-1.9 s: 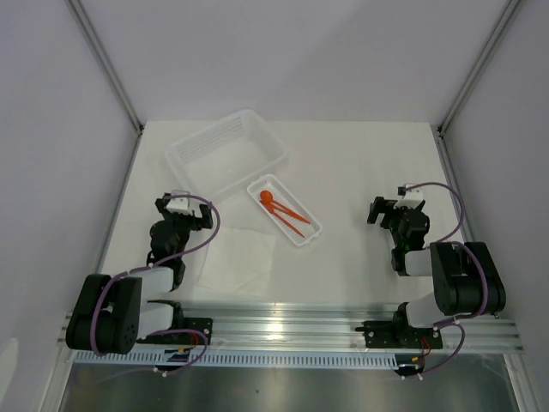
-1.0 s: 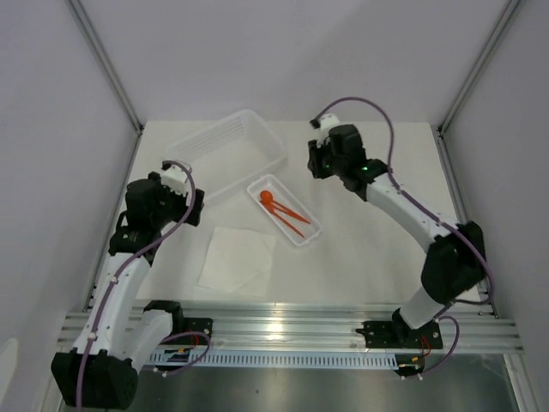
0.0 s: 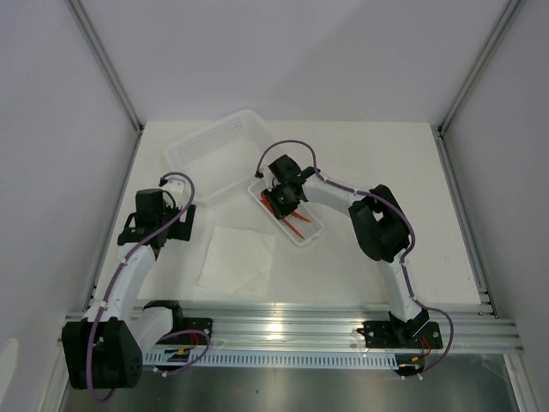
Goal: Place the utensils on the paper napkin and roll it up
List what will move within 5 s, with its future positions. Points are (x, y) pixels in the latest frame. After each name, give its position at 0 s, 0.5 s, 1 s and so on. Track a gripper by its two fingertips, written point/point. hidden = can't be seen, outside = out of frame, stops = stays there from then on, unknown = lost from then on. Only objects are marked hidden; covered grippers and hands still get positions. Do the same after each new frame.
orange plastic fork: (281, 218) (281, 218) (285, 210) (249, 220) (232, 240) (227, 253) stops
robot's right gripper: (277, 218)/(280, 216) (279, 216)/(279, 216) (281, 207)/(281, 207) (263, 204)/(263, 204) (223, 244)/(223, 244) (222, 243)/(222, 243) (227, 248)/(227, 248) (228, 250)/(228, 250) (226, 250)/(226, 250) (226, 251)/(228, 250) (222, 250)/(229, 246)

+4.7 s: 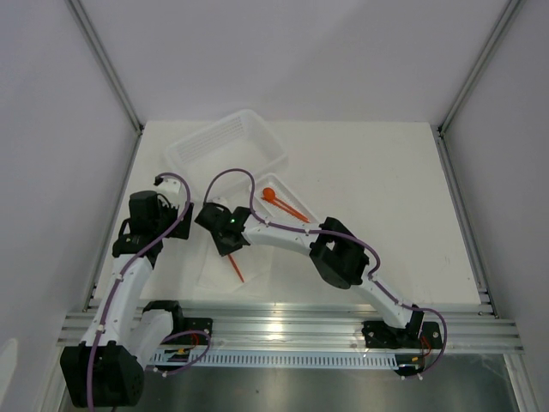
orange plastic knife: (287, 209) (287, 209) (287, 209) (287, 209) (287, 209) (286, 210) (287, 205) (252, 231) (238, 250) (237, 253) (234, 256)
robot's left gripper: (155, 217)/(185, 223) (149, 216)/(180, 222) (140, 231)/(171, 235) (138, 234)/(169, 238) (137, 233)/(168, 237) (137, 233)/(168, 237) (137, 232)/(168, 236) (139, 230)/(170, 234) stops
robot's right gripper: (226, 252)/(229, 250) (227, 216)/(235, 212) (288, 184)/(288, 184) (281, 202)/(281, 201) (282, 208)/(284, 207) (282, 210)/(282, 210) (286, 205)/(286, 205) (252, 217)/(252, 217) (236, 242)/(236, 242) (236, 249)/(236, 249) (231, 252)/(232, 252)

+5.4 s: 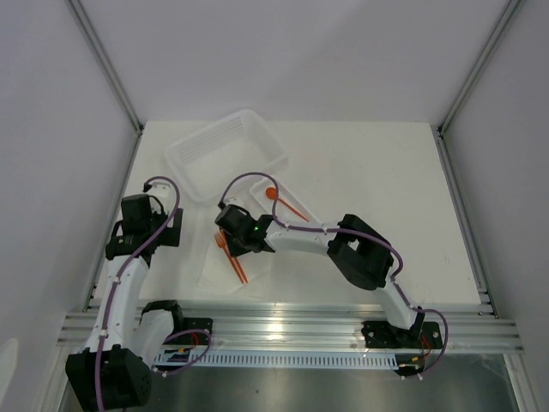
orange plastic spoon: (285, 203) (285, 203) (285, 203) (285, 203) (285, 203) (285, 202) (286, 201) (270, 203) (240, 223) (239, 246) (238, 248)
robot's left gripper: (141, 230)/(173, 233) (141, 230)/(173, 233) (141, 230)/(173, 233) (141, 230)/(173, 233) (138, 229)/(169, 233) (114, 232)/(146, 233) (116, 231)/(148, 232) (118, 231)/(150, 232) (124, 234)/(156, 235) (126, 242)/(158, 243) (122, 233)/(155, 236)
robot's right gripper: (232, 250)/(232, 250) (233, 251)/(233, 251) (231, 251)/(233, 250) (229, 243)/(233, 241) (283, 178)/(287, 177) (279, 198)/(286, 194) (282, 205)/(284, 203) (283, 189)/(284, 189) (229, 233)/(230, 232) (237, 240)/(238, 240) (236, 244)/(237, 244)

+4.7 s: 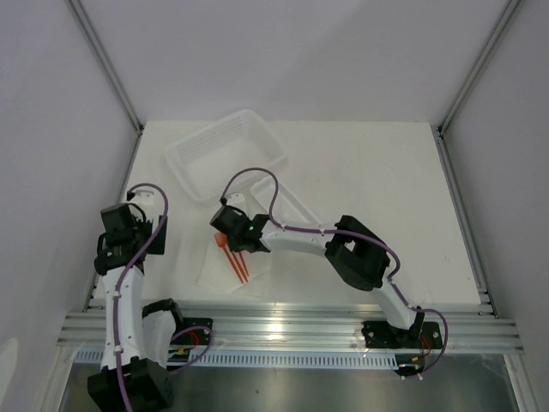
robot's left gripper: (124, 239)/(156, 241) (122, 233)/(155, 236) (122, 233)/(155, 236) (122, 232)/(155, 236) (128, 230)/(160, 235) (148, 232)/(176, 239) (178, 236)/(200, 250) (183, 236)/(204, 251) stops
robot's right gripper: (236, 243)/(237, 242) (238, 246)/(239, 246) (237, 247)/(238, 247) (234, 250)/(238, 249) (232, 247)/(238, 245) (261, 236)/(262, 235) (270, 251)/(271, 251) (266, 255)/(267, 255) (270, 299)/(270, 299) (260, 304)/(260, 304) (244, 285)/(244, 285)

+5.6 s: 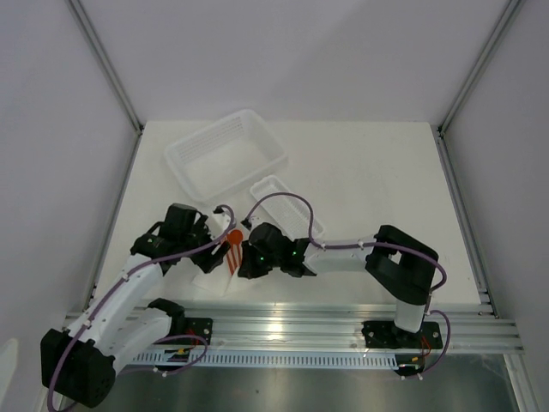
robot's left gripper: (209, 245)/(222, 262) (229, 253)/(235, 266) (233, 263)/(236, 273) (234, 264)/(237, 274) (238, 260)/(241, 270) (235, 262)/(238, 272) (235, 262)/(238, 272) (235, 262)/(238, 272) (235, 262)/(238, 272) (232, 264)/(235, 274) (224, 260)/(227, 270)
robot's right gripper: (239, 273)/(239, 273) (240, 273)/(240, 273) (242, 274)/(242, 274) (243, 271)/(243, 271) (267, 265)/(267, 265) (275, 258)/(275, 258) (269, 257)/(269, 257) (254, 255)/(254, 255) (244, 261)/(244, 261) (243, 265)/(243, 265) (244, 265)/(244, 265)

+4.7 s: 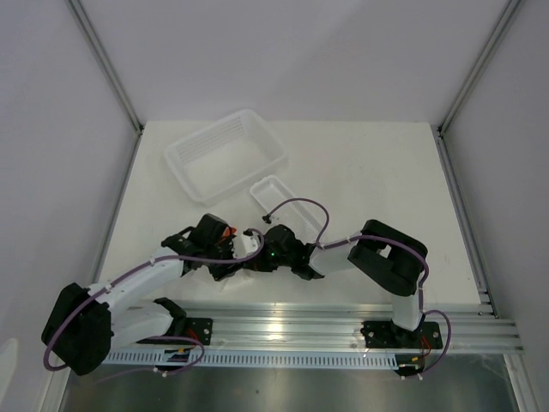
orange plastic fork: hidden (226, 256) (228, 254) (230, 252) (233, 250) (233, 248) (234, 247) (236, 245) (234, 245) (232, 244) hidden
orange plastic knife: (230, 254) (230, 254) (232, 252) (234, 250) (235, 248) (237, 246) (238, 245) (238, 244) (237, 244) (234, 243) hidden
robot's left gripper: (229, 262)/(233, 274) (220, 261)/(223, 270) (222, 257)/(226, 268) (224, 254)/(229, 266) (226, 250)/(231, 263) (228, 249)/(233, 261) (228, 247)/(234, 260) (230, 245)/(236, 258) (223, 246)/(227, 256) (218, 253)/(222, 260) (216, 232)/(228, 247)
robot's right gripper: (244, 265)/(244, 265) (244, 265)/(244, 265) (246, 263)/(246, 263) (246, 261)/(246, 261) (248, 259)/(248, 259) (253, 255)/(253, 255) (253, 253)/(253, 253) (253, 252)/(253, 252) (251, 255)/(251, 255) (239, 254)/(239, 254) (234, 258)/(234, 258)

